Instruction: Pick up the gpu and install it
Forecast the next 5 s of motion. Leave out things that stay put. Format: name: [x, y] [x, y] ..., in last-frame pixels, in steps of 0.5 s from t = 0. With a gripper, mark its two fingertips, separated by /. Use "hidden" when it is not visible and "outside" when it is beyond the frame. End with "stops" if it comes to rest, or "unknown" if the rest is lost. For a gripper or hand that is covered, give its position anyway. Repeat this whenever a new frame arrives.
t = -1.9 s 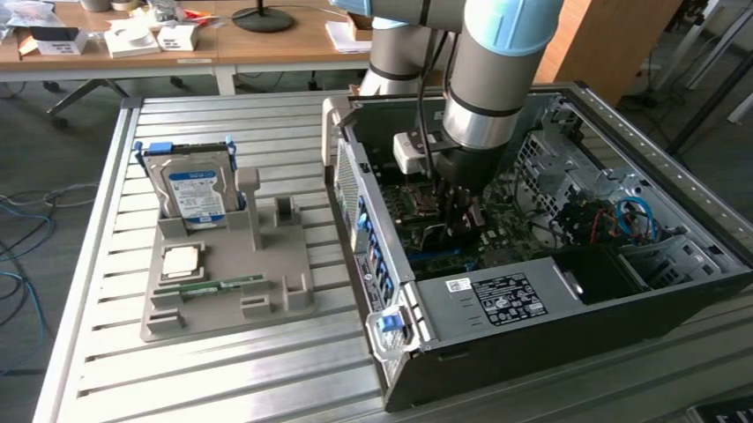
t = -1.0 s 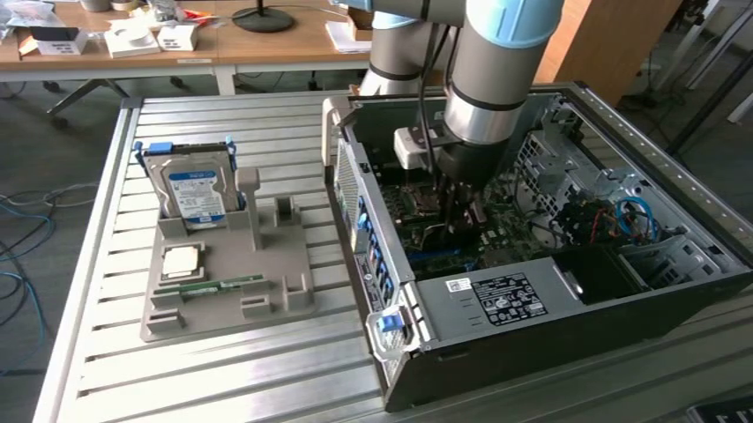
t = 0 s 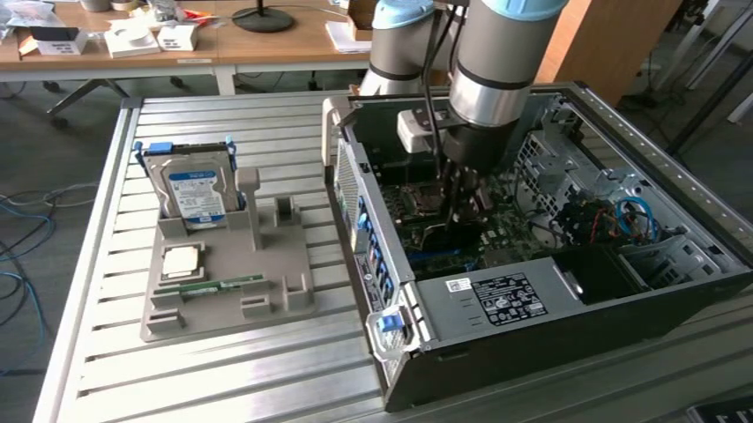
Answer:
gripper: [449, 213]/[455, 226] [450, 208]/[457, 221] [452, 203]/[459, 216] [453, 199]/[460, 212] [455, 194]/[462, 207] [456, 189]/[463, 203] [457, 189]/[464, 202] [457, 189]/[464, 202] [457, 188]/[464, 201] stops

